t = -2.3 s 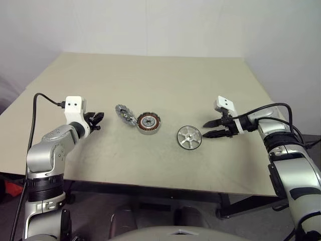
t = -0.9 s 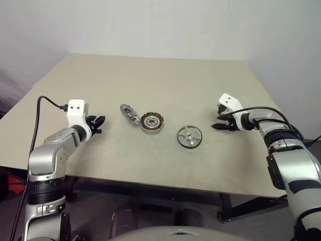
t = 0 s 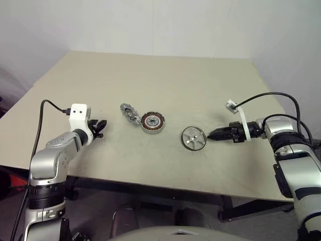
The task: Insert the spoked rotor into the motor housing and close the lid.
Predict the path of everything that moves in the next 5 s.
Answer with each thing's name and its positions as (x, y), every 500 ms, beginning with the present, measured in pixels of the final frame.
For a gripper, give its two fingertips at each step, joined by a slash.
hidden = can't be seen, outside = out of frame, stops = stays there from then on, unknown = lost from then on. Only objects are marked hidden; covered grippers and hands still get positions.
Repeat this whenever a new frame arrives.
spoked metal rotor: (194, 139) (191, 139) (186, 135) (171, 128) (154, 119) (151, 118) stops
left gripper: (98, 120)/(107, 120) (99, 120)/(107, 121) (101, 119)/(110, 120) (109, 118)/(117, 120) (117, 117)/(125, 121) stops
right gripper: (209, 134)/(207, 138) (200, 139)/(198, 142) (188, 137)/(190, 140) (172, 129)/(174, 132) (154, 120)/(156, 123) (149, 118)/(152, 121) (148, 117)/(150, 121) (147, 116)/(149, 120) (148, 116)/(150, 120) (147, 118)/(149, 122) (146, 117)/(145, 122)

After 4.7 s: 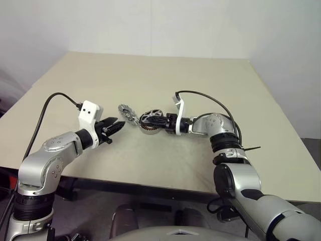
spoked metal rotor: (151, 118) (151, 116) (150, 113) (151, 111) (151, 115) (150, 115) (151, 112) (152, 109) (148, 106) (144, 103) (145, 103)
right gripper: (146, 118)/(147, 123) (146, 116)/(144, 121) (145, 113)/(141, 119) (146, 110)/(144, 116) (146, 113)/(142, 119) (146, 114)/(141, 119) (147, 111)/(144, 116) (148, 107)/(147, 113) (143, 106)/(144, 112) (138, 105)/(141, 110) (140, 106)/(142, 111)

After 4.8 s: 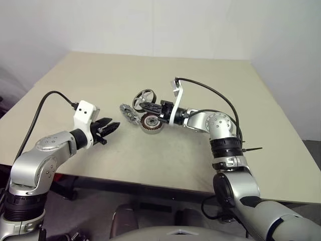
spoked metal rotor: (144, 101) (146, 106) (148, 112) (145, 116) (145, 115) (145, 112) (147, 114) (149, 115) (150, 117) (152, 117) (153, 114)
right gripper: (139, 104)/(142, 109) (141, 109)/(142, 113) (144, 113)/(142, 118) (141, 117)/(140, 122) (141, 116)/(140, 121) (141, 112)/(140, 118) (141, 111)/(141, 118) (141, 109)/(142, 119) (141, 108)/(142, 119) (144, 110)/(144, 120) (146, 111)/(144, 118)

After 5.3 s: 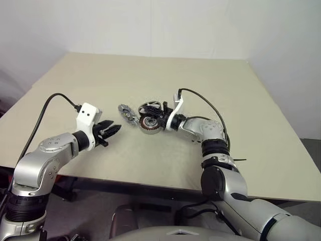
spoked metal rotor: (149, 109) (149, 113) (149, 116) (150, 119) (151, 119) (153, 118) (154, 119) (154, 120) (154, 123) (156, 126) (156, 126)
motor housing with copper coils: (150, 124) (150, 124) (150, 124) (150, 124) (151, 124) (152, 124) (153, 124) (153, 124) (154, 125) (156, 127) (156, 127)
round gray motor lid: (128, 114) (128, 114) (128, 114) (128, 114) (129, 114) (131, 112) (131, 112) (131, 113) (137, 120) (151, 138) (151, 138)
right gripper: (143, 106)/(141, 114) (143, 111)/(140, 118) (144, 114)/(140, 121) (143, 114)/(140, 122) (144, 113)/(143, 123) (148, 116)/(146, 123) (151, 120)/(151, 125) (155, 124)/(156, 127) (161, 121)/(160, 124) (171, 114)/(164, 118) (161, 110)/(171, 116)

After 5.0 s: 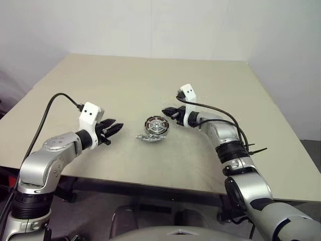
round gray motor lid: (151, 138) (150, 138) (149, 138) (148, 138) (149, 138) (149, 138) (146, 137) (150, 143) (148, 129) (145, 115) (136, 106)
left gripper: (116, 119)/(124, 124) (115, 120)/(123, 124) (115, 120)/(123, 124) (116, 120)/(124, 124) (119, 121)/(126, 125) (118, 121)/(126, 125) (118, 122)/(125, 125) (117, 122)/(125, 126) (117, 124)/(125, 127) (117, 127)/(125, 129) (117, 128)/(125, 131)
right gripper: (161, 110)/(171, 116) (154, 123)/(164, 130) (154, 117)/(157, 120) (166, 110)/(169, 121) (160, 119)/(167, 134) (160, 120)/(167, 134) (163, 119)/(166, 135) (160, 120)/(166, 135) (157, 119)/(162, 132) (154, 117)/(157, 128) (144, 116)/(146, 128)

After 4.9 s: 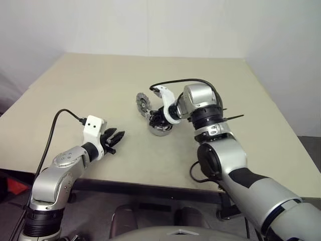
spoked metal rotor: (160, 123) (149, 127) (147, 127) (146, 127) (145, 127) stops
motor housing with copper coils: (160, 125) (149, 128) (147, 129) (146, 128) (145, 128) stops
round gray motor lid: (143, 104) (133, 108) (132, 108) (130, 109) (129, 109) (129, 109) stops
left gripper: (117, 129)/(125, 131) (115, 127)/(124, 130) (115, 125)/(123, 128) (114, 124)/(122, 127) (113, 129)/(121, 132) (111, 134)/(119, 137) (113, 135)/(120, 138) (114, 135)/(121, 139) stops
right gripper: (151, 115)/(153, 126) (143, 117)/(146, 127) (146, 107)/(149, 123) (153, 109)/(160, 129) (152, 114)/(159, 133) (150, 119)/(158, 136) (151, 122)/(160, 137) (153, 123)/(163, 137) (156, 125)/(166, 138) (156, 126)/(165, 138) (155, 126)/(163, 139)

